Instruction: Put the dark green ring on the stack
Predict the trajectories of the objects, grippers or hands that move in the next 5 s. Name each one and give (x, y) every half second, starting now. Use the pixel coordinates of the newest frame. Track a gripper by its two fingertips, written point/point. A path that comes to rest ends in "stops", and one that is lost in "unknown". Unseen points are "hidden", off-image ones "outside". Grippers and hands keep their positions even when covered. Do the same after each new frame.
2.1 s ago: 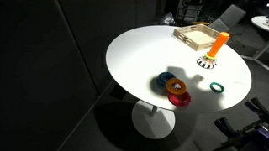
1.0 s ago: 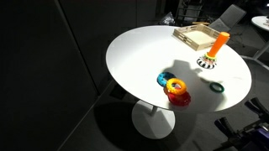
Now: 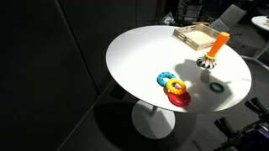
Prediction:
gripper: (267, 5)/(247, 10) (267, 29)/(248, 34) (259, 53)/(241, 57) (256, 61)/(239, 64) (253, 68)/(235, 72) (241, 78)/(225, 81) (233, 82)/(217, 85) (228, 84)/(213, 87) (226, 85)/(211, 88) (225, 85)/(211, 89) (222, 85)/(211, 87)

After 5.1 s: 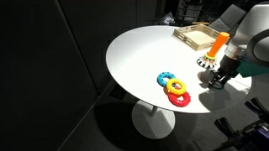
dark green ring: (217, 85) (219, 71) (221, 58) (224, 46) (228, 38) (229, 35) (229, 33) (228, 35) (225, 37) (224, 36) (223, 33)
orange stacking post with striped base: (213, 52) (213, 52) (213, 52) (213, 52) (213, 52) (213, 52) (214, 52) (214, 52) (218, 51) (220, 51) (221, 51)
gripper: (222, 84)/(211, 86) (224, 71)/(212, 72) (226, 58)/(214, 58) (230, 46)/(217, 46) (234, 39)/(221, 39) (235, 35)/(222, 34) (236, 33)/(222, 32) (234, 36)/(221, 35) (231, 38)/(218, 36) (228, 39)/(216, 37) (227, 36)/(215, 33)

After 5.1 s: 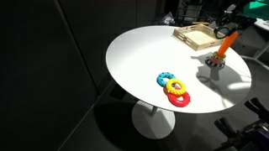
dark green ring: (222, 33) (227, 27) (229, 23) (231, 24) (235, 25) (238, 24) (240, 24) (239, 25) (239, 28) (239, 30) (237, 31)
gripper: (228, 35)/(215, 32) (232, 29)/(219, 27) (234, 24)/(221, 23) (237, 24)/(224, 23) (239, 27)/(226, 25) (243, 25)/(230, 24) (246, 25)/(232, 24) (246, 25)/(232, 25) (245, 29)/(231, 29) (245, 30)/(231, 31) (243, 31)/(230, 32)

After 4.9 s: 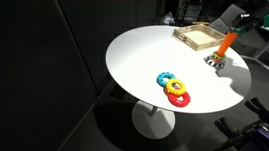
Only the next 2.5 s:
dark green ring: (238, 30) (236, 31) (234, 30) (227, 41) (221, 53) (221, 53)
gripper: (244, 31)/(231, 31) (242, 32)/(228, 32) (239, 31)/(226, 31) (238, 33)/(225, 33) (240, 35)/(223, 34) (235, 43)/(218, 41)

